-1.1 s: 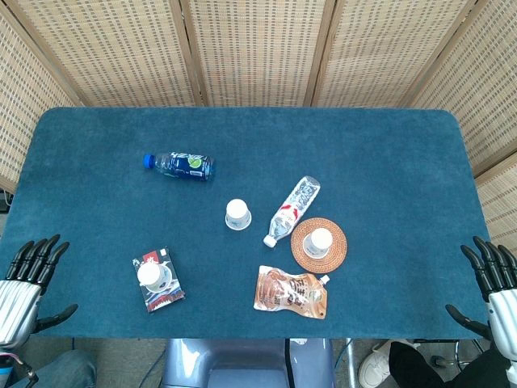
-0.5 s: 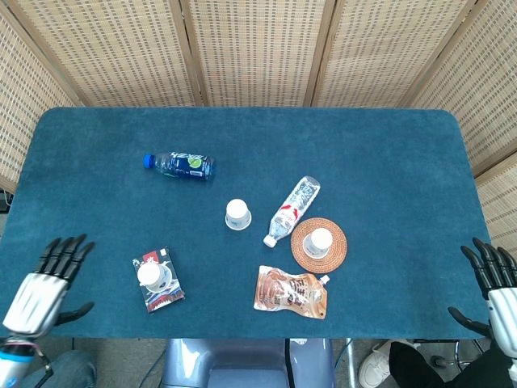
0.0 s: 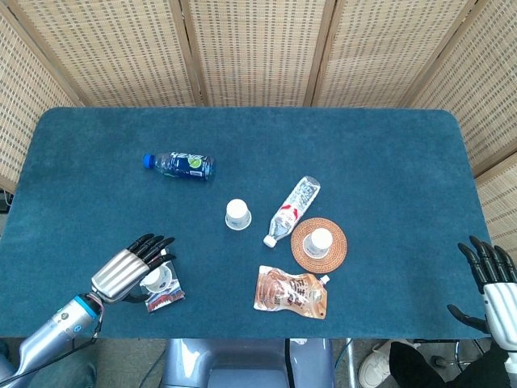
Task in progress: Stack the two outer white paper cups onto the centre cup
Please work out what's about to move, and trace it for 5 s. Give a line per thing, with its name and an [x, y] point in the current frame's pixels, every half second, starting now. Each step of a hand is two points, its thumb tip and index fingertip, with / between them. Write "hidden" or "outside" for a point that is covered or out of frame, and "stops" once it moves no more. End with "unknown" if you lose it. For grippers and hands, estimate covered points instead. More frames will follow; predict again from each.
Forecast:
white paper cup: [154, 276] [154, 275] [159, 261] [190, 217] [233, 205] [237, 210] stops
left robot hand: [149, 296]/[175, 256] [148, 286]/[166, 256] [155, 274]/[164, 253] [187, 230]/[194, 207] [229, 216]/[237, 194] [229, 217]/[239, 188] [196, 211]/[207, 152] [108, 221]/[91, 159] [82, 247]/[65, 183] stops
right robot hand: [448, 306]/[459, 244] [450, 304]/[463, 242] [450, 302]/[464, 241] [451, 298]/[464, 236] [451, 295]/[464, 234] [453, 295]/[467, 234] [446, 294]/[456, 233] [410, 283]/[403, 227] [358, 272]/[334, 227] [332, 259]/[308, 221] [326, 257]/[309, 228]

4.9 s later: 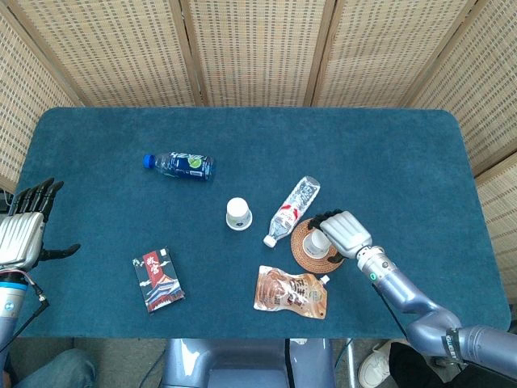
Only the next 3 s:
white paper cup: [317, 243] [314, 241] [282, 216] [237, 205] [236, 203] [234, 205] [238, 211]
right robot hand: [328, 259]/[309, 228] [318, 251]/[309, 230] [288, 227]/[275, 205] [239, 214]/[227, 193] [235, 212]/[225, 191] [235, 215]/[221, 189] [243, 227]/[216, 176]

